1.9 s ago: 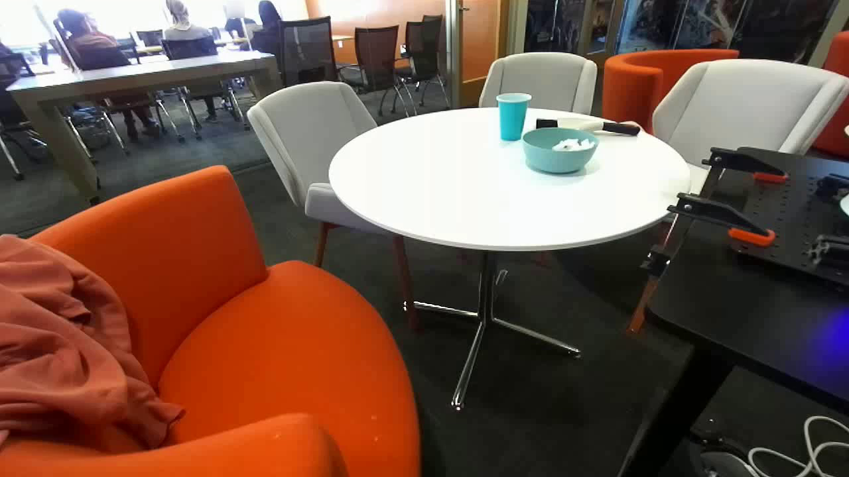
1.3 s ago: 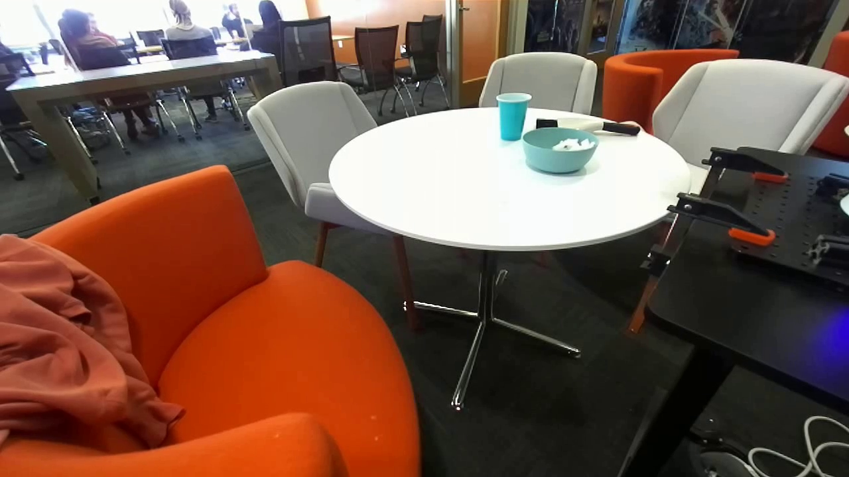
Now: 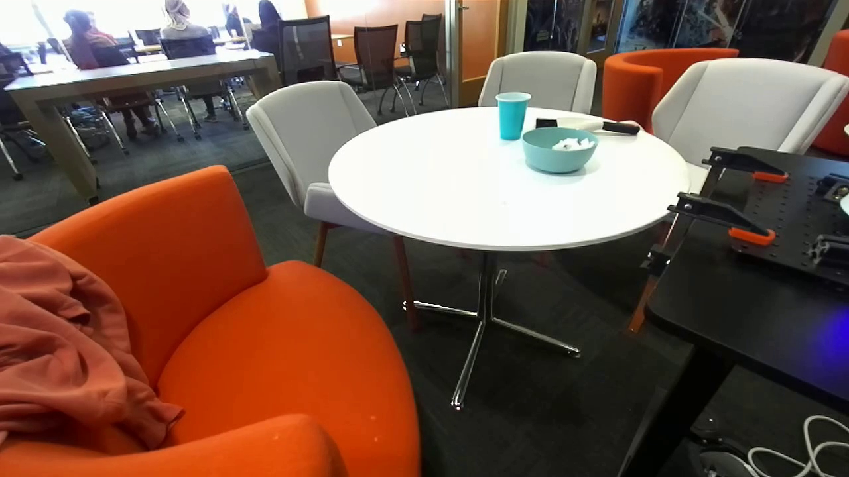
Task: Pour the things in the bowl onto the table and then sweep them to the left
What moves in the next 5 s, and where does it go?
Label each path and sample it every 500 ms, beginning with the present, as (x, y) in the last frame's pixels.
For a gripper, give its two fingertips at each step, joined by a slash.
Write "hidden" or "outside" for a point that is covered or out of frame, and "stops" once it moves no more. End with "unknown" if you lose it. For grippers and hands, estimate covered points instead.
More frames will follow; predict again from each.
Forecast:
teal bowl: (558, 150) (558, 150) (558, 150) (558, 150) (558, 150) (558, 150) (556, 148) (557, 145) (564, 139) (570, 134) (577, 114)
white foam pieces: (568, 148) (568, 148) (568, 148) (568, 148) (568, 148) (568, 148) (565, 147) (564, 144) (568, 141) (571, 138) (577, 123)
gripper: outside outside (591, 36)/(585, 41) (593, 80)/(594, 87) (582, 86)/(582, 93) (561, 116)/(558, 124) (548, 132)/(546, 138) (541, 141)/(541, 142) (546, 135)/(545, 135) (573, 121)/(573, 122) (587, 92)/(586, 94)

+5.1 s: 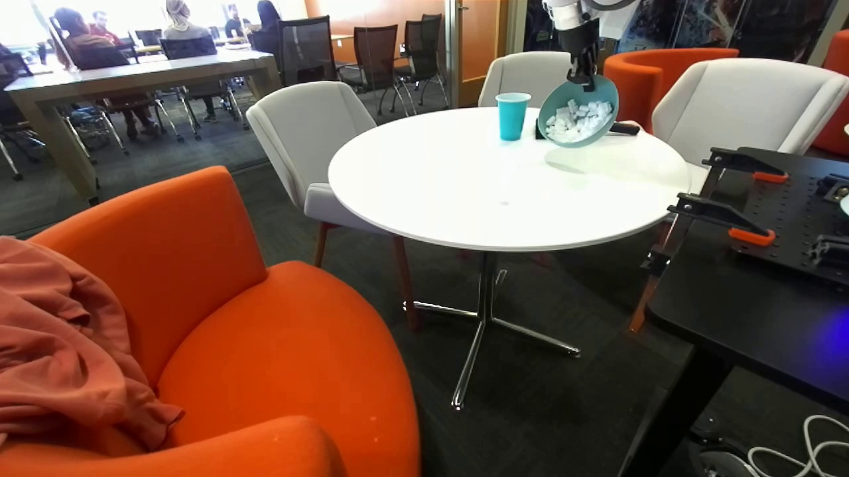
teal bowl: (578, 111) (598, 102) (633, 77) (659, 62) (655, 59) (633, 68) (601, 85) (575, 93) (550, 101) (507, 109) (466, 112)
white foam pieces: (578, 121) (596, 113) (622, 101) (633, 122) (621, 169) stops
gripper: (589, 88)/(588, 90) (611, 71)/(610, 74) (644, 37)/(642, 41) (660, 20)/(660, 24) (645, 16)/(646, 19) (623, 35)/(623, 38) (601, 49)/(601, 52) (567, 64)/(565, 66) (559, 72)/(558, 74) (520, 86)/(519, 89) (479, 93)/(478, 94)

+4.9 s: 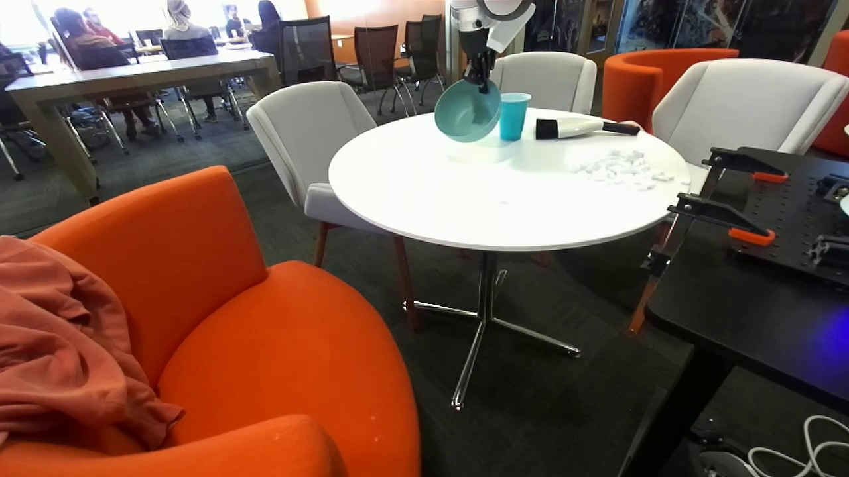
teal bowl: (468, 110) (454, 123) (439, 135) (440, 140) (440, 146) stops
gripper: (483, 91)/(482, 92) (458, 109)/(457, 110) (448, 123)/(447, 124) (450, 124)/(446, 129) (451, 106)/(443, 117) (472, 76)/(464, 89) (529, 49)/(523, 64) (589, 35)/(587, 51) (608, 46)/(609, 60) (611, 49)/(612, 62) (621, 61)/(627, 74)

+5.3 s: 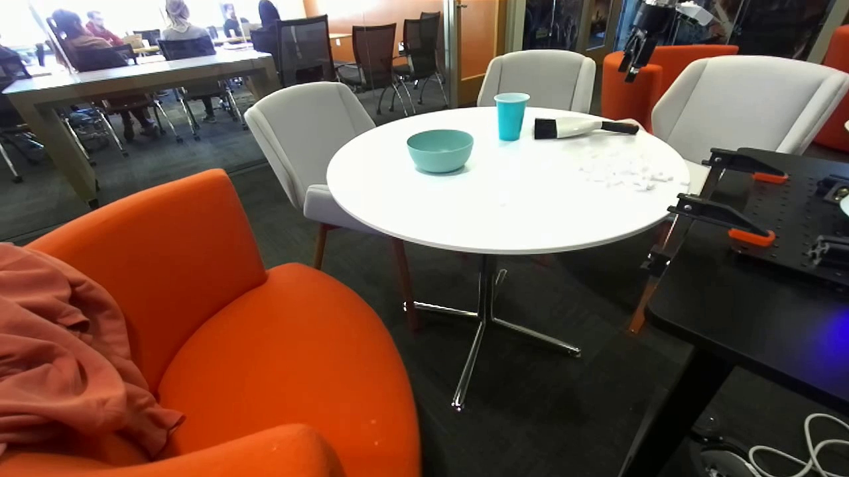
gripper: (622, 71)/(628, 81) (618, 78)/(624, 87) (609, 98)/(616, 108) (601, 110)/(606, 119) (598, 117)/(602, 126) (598, 122)/(603, 131) (598, 127)/(601, 134) (596, 128)/(598, 132) (595, 128)/(597, 132) (602, 111)/(604, 116) (608, 89)/(610, 93)

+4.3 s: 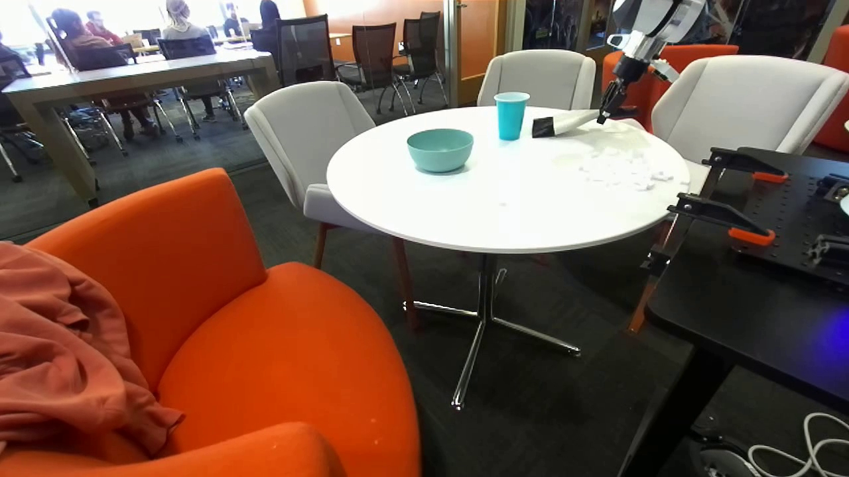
black and white brush: (581, 119) (585, 123) (589, 127) (590, 129) (590, 129) (590, 129) (590, 129) (591, 126) (593, 116) (595, 105) (599, 95)
gripper: (599, 119)/(601, 124) (606, 96)/(608, 100) (612, 76)/(613, 80) (616, 79)/(618, 85) (626, 94)/(635, 106) (625, 111)/(631, 122) (623, 117)/(626, 126) (617, 124)/(620, 132) (612, 128)/(613, 132) (613, 117)/(614, 121) (624, 90)/(626, 95)

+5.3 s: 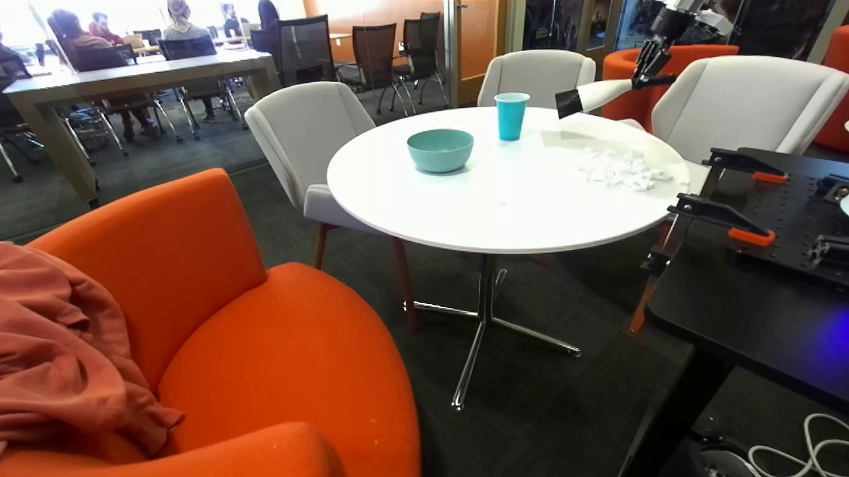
black and white brush: (609, 91) (625, 82) (624, 78) (629, 82) (633, 86) (629, 92) (629, 94) (630, 97) (632, 99) (647, 99) (659, 108)
gripper: (634, 84)/(638, 89) (651, 68)/(657, 72) (649, 65)/(655, 69) (653, 73)/(656, 77) (664, 80)/(662, 83) (653, 88)/(650, 89) (636, 93)/(628, 91) (651, 91)/(638, 91) (658, 92)/(644, 92) (671, 93)/(655, 92) (674, 102)/(656, 101)

